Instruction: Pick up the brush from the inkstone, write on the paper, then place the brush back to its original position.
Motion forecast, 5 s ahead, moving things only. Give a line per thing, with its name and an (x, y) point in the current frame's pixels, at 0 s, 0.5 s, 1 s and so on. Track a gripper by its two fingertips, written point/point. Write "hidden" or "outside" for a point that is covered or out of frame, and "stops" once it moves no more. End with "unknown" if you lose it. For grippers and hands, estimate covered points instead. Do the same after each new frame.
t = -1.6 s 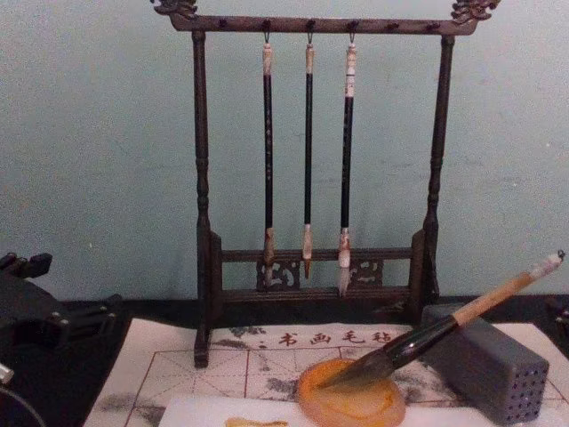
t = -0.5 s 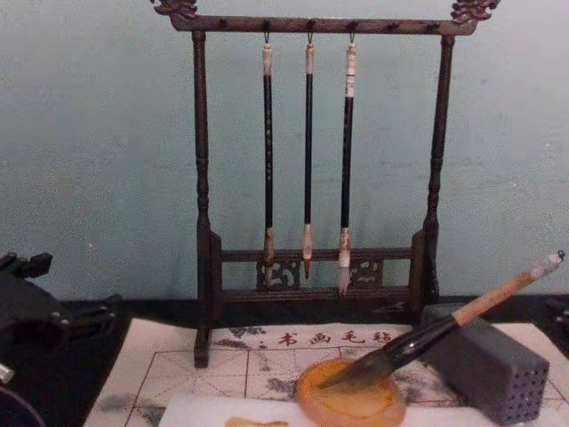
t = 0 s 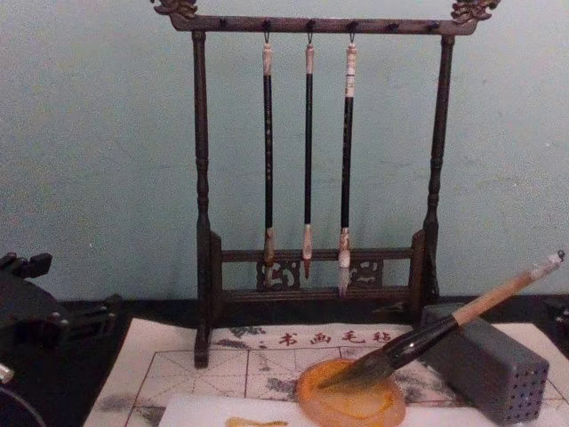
robot's right gripper: (552, 303)/outside (552, 303)/outside (552, 303)/outside (534, 291)/outside (521, 267)/outside (504, 258)/(546, 307) (484, 254)/(523, 306) (481, 251)/(519, 303) (482, 254)/(520, 307) (484, 256)/(517, 303) (493, 268)/(509, 291)

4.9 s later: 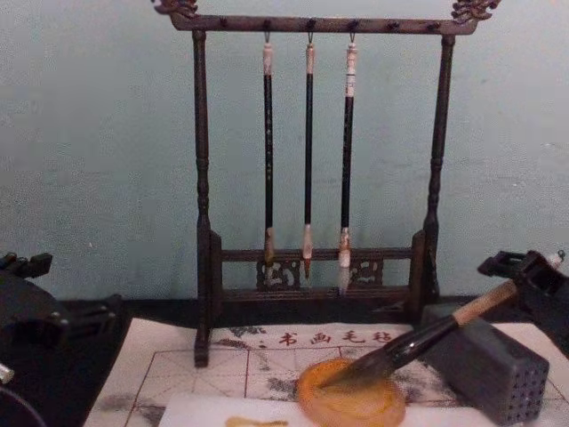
large calligraphy brush with wooden handle: (438, 326) (438, 318) (437, 310) (437, 302) (432, 286) (443, 274) (442, 257) (442, 239) (419, 243) (381, 260) (342, 278)
robot's right gripper: (491, 266)/(510, 293) (499, 275)/(506, 285) (498, 268)/(506, 279) (489, 240)/(496, 250) (476, 219)/(485, 227) (482, 202)/(492, 208) (482, 183)/(493, 188) (476, 151)/(487, 155) (439, 152)/(450, 154) (379, 171)/(391, 170) (351, 185)/(362, 182)

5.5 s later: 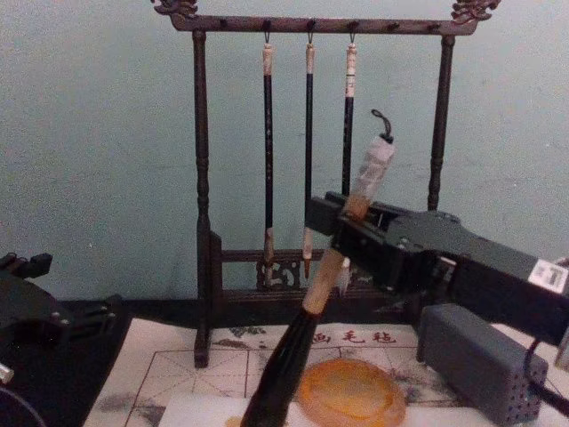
large calligraphy brush with wooden handle: (315, 301) (290, 317) (282, 324) (281, 330) (295, 332) (315, 329) (340, 302) (381, 249) (442, 229) (457, 257) (437, 276)
robot's right gripper: (317, 204)/(329, 200) (290, 219)/(302, 214) (273, 232)/(286, 227) (274, 237)/(287, 231) (288, 240)/(301, 233) (311, 238)/(324, 231) (330, 222)/(343, 215) (389, 148)/(402, 144) (477, 143)/(488, 145) (497, 178)/(507, 184) (475, 206)/(484, 215)

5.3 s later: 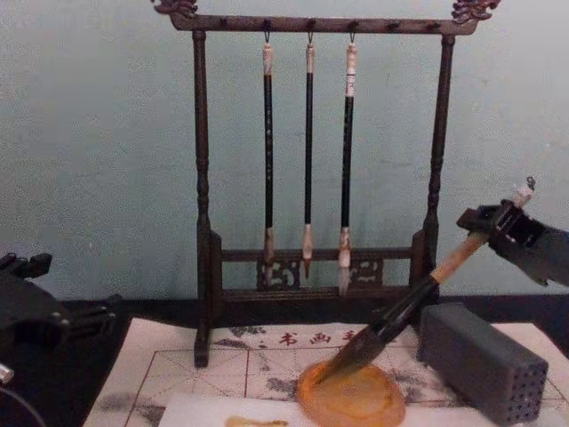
large calligraphy brush with wooden handle: (424, 288) (425, 296) (425, 304) (425, 308) (424, 312) (425, 315) (427, 322) (429, 325) stops
robot's right gripper: (471, 218)/(480, 227) (477, 231)/(485, 240) (474, 239)/(482, 249) (473, 249)/(481, 258) (474, 251)/(482, 261) (470, 247)/(483, 263) (459, 235)/(492, 273) (456, 231)/(497, 279) (464, 241)/(505, 289) (484, 251)/(526, 302) (509, 263)/(553, 320)

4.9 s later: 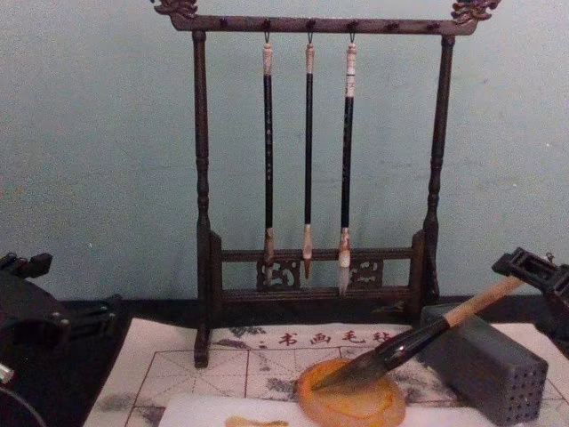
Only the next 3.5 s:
robot's right gripper: (505, 263)/(548, 320) (502, 277)/(560, 321) (472, 325)/(550, 320) (466, 346)/(545, 322) stops

